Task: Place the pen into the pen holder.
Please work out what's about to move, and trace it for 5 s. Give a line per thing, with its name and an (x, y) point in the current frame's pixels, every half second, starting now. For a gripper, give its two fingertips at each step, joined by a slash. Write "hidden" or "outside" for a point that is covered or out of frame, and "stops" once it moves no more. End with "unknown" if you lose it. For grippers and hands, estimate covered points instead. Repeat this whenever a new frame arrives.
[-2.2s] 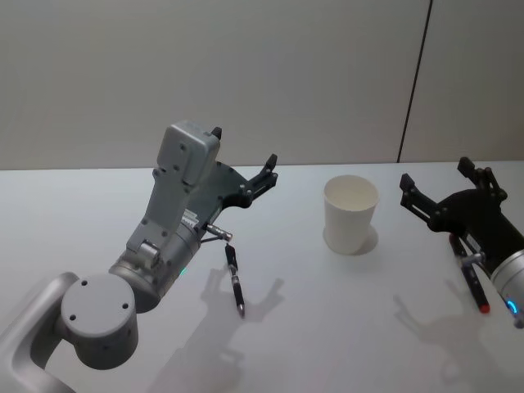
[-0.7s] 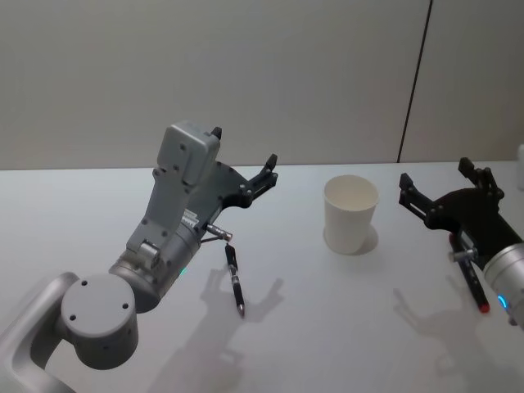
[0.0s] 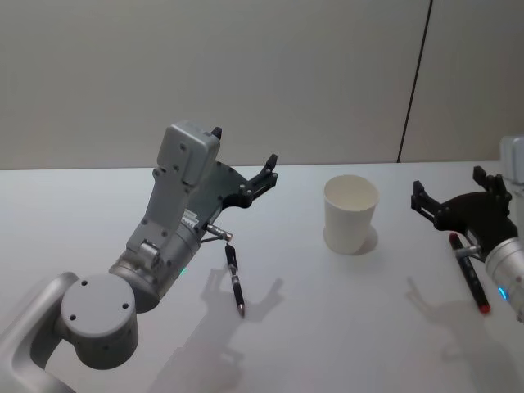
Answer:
robot's right gripper: (415, 188)/(472, 173) (432, 198)/(488, 182) (446, 212)/(501, 198) (452, 222)/(505, 211) (446, 223)/(498, 215) (444, 229)/(495, 222) (444, 237)/(493, 231) (440, 242)/(488, 238) (438, 246)/(482, 243) (443, 247)/(466, 245) (447, 247)/(456, 246)

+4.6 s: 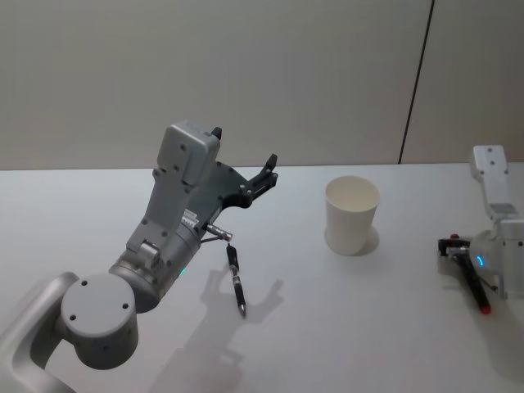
black marker with red ends: (468, 273) (464, 270) (461, 252) (458, 221) (448, 186) (422, 148) (389, 124) (365, 125) (352, 134) (350, 143) (350, 151)
robot's right gripper: (445, 247)/(463, 246) (447, 245)/(455, 245) (445, 222)/(453, 221) (444, 185)/(453, 184) (434, 145)/(443, 144) (410, 107)/(419, 106) (375, 81)/(385, 78) (350, 84)/(360, 81) (339, 97)/(348, 94) (339, 105)/(348, 103) (339, 116)/(348, 113)

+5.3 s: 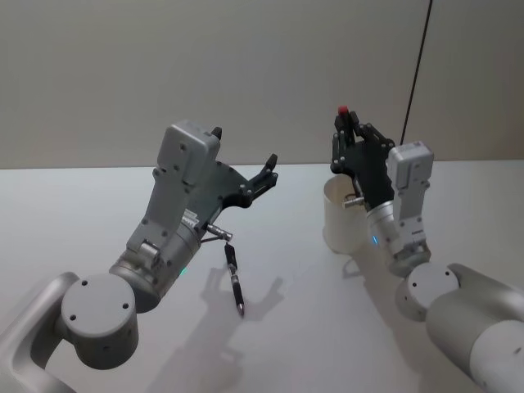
black marker with red ends: (350, 156) (350, 165) (337, 201) stops
robot's right gripper: (340, 121)/(349, 118) (339, 129)/(350, 125) (327, 135)/(360, 125) (324, 138)/(372, 123) (334, 133)/(382, 120) (360, 136)/(409, 122) (394, 146)/(446, 132) (424, 161)/(477, 147) (447, 179)/(502, 164) (463, 197)/(518, 181) (470, 209)/outside

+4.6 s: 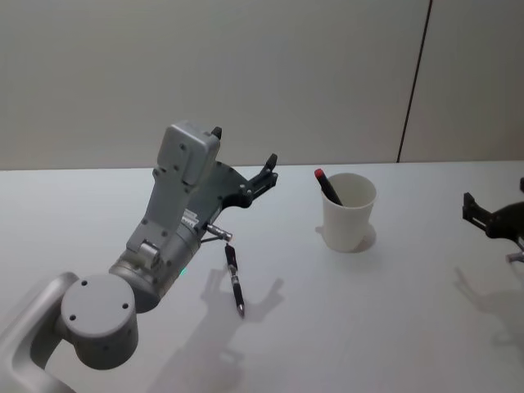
robot's left gripper: (217, 138)/(270, 165) (217, 138)/(270, 165) (215, 139)/(268, 165) (197, 152)/(251, 170) (192, 181)/(244, 197) (196, 217)/(246, 231) (194, 242)/(242, 253) (190, 251)/(238, 259) (195, 258)/(243, 266) (205, 262)/(251, 272) (210, 269)/(256, 280)
robot's right gripper: (465, 201)/(520, 185) (471, 210)/outside (472, 213)/outside stops

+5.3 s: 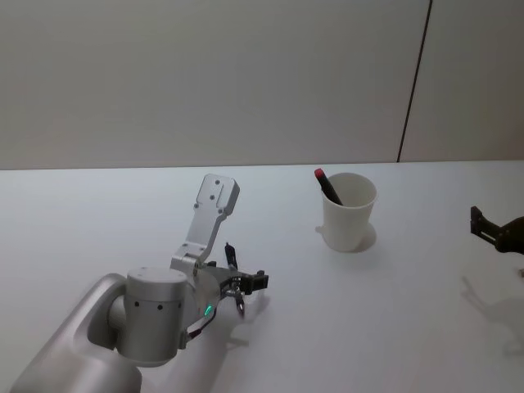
black and silver click pen: (235, 280) (235, 280) (235, 280) (229, 279) (231, 277) (218, 251) (205, 215) (226, 186) (256, 161) (290, 141) (334, 148)
robot's left gripper: (212, 273)/(258, 283) (213, 278)/(259, 288) (218, 285)/(253, 292) (224, 292)/(239, 294) (223, 293)/(231, 295) (208, 270)/(215, 271) (194, 233)/(201, 234) (194, 195)/(202, 197) (224, 167)/(232, 171) (275, 159)/(282, 165) (320, 163)/(327, 170)

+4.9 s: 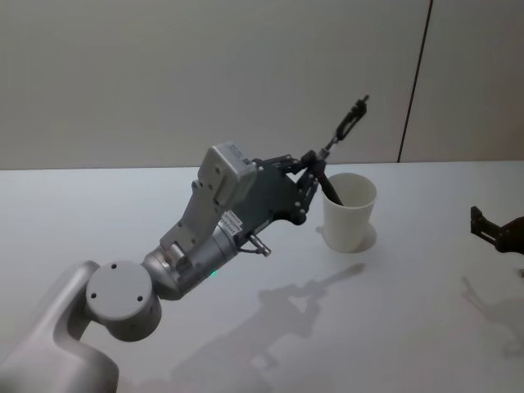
black and silver click pen: (328, 147) (359, 155) (381, 169) (395, 180) (404, 185) (408, 187) stops
robot's left gripper: (312, 162)/(319, 168) (341, 168)/(347, 175) (360, 180)/(366, 188) (373, 191)/(378, 199) (383, 195)/(388, 203) (386, 196)/(391, 205) stops
robot's right gripper: (472, 214)/outside (472, 214)/outside (472, 214)/outside (472, 214)/outside (472, 214)/outside (474, 214)/outside (484, 214)/outside (487, 221)/outside (487, 226)/(522, 210) (494, 216)/(522, 202) (478, 204)/(503, 193)

